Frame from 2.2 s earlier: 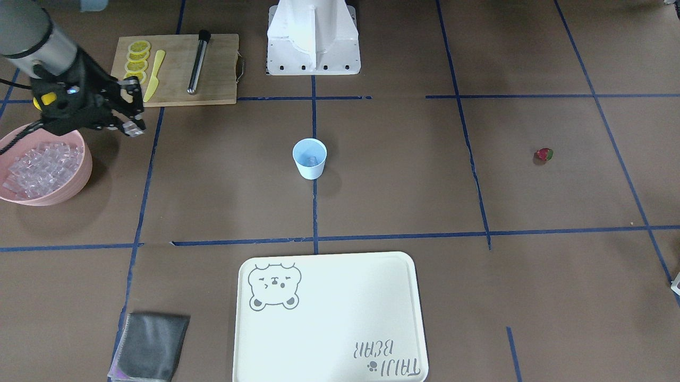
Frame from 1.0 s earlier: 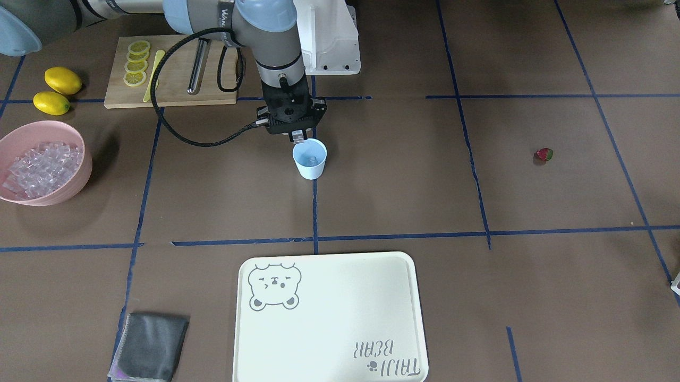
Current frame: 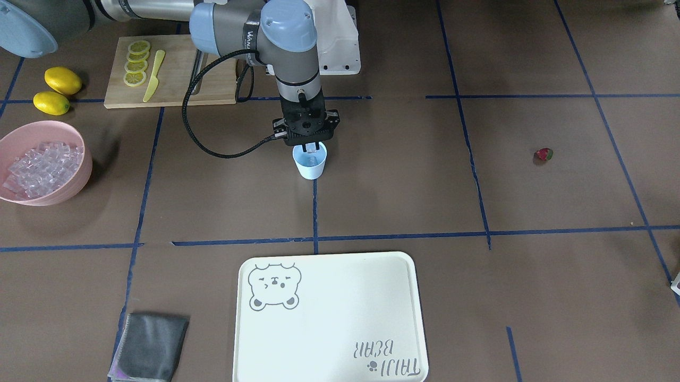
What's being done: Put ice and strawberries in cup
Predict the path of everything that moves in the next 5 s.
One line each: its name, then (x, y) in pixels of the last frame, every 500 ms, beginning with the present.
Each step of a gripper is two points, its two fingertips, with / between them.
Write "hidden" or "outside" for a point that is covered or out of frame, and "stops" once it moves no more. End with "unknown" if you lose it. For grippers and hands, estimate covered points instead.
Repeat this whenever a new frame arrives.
robot's left gripper: outside outside outside/(647, 138) (638, 139)/(603, 144) (602, 142)/(569, 149) (581, 143)/(549, 150) (569, 149)/(539, 156) (563, 151)/(533, 157) (559, 152)/(535, 157) (552, 154)/(540, 156) (552, 147)/(541, 149)
robot's right gripper: (316, 146)/(306, 148) (328, 141)/(294, 146) (316, 134)/(276, 142) (261, 139)/(219, 149) (222, 151)/(178, 163) (211, 155)/(166, 167) (209, 156)/(164, 168) (208, 155)/(163, 167) (207, 154)/(162, 166) stops

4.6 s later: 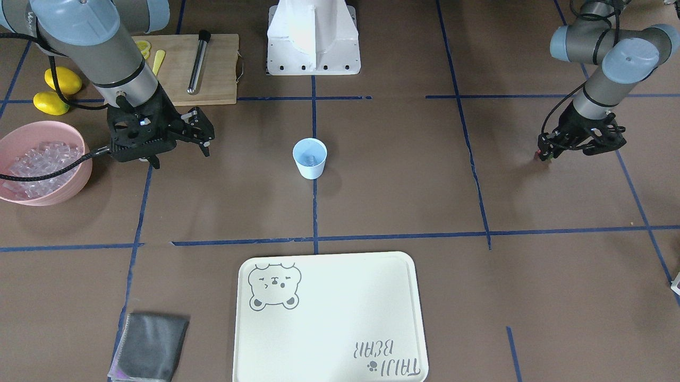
red strawberry: (544, 155) (534, 146) (523, 138) (471, 139) (406, 143) (352, 147) (326, 149) (315, 151) (315, 153) stops
robot's left gripper: (551, 153)/(541, 156) (551, 144)/(541, 147) (538, 133)/(527, 136) (476, 135)/(464, 139) (400, 132)/(388, 136) (355, 150)/(344, 154) (328, 150)/(317, 154) (318, 148)/(307, 151) (325, 144)/(297, 152) (333, 141)/(299, 150) (384, 133)/(348, 140)
robot's right gripper: (206, 154)/(161, 165) (205, 149)/(160, 161) (179, 149)/(132, 161) (109, 161)/(58, 175) (44, 171)/outside (4, 170)/outside outside outside outside outside outside

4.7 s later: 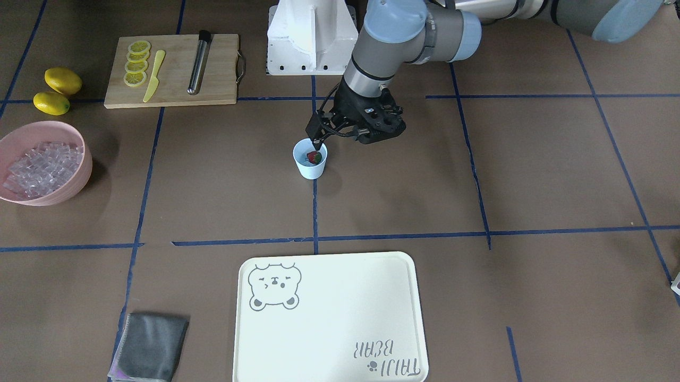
robot's left gripper: (351, 137)/(316, 146) (419, 134)/(381, 141) (511, 137)/(469, 141) (614, 129)/(566, 132) outside/(651, 115) outside outside outside outside outside outside

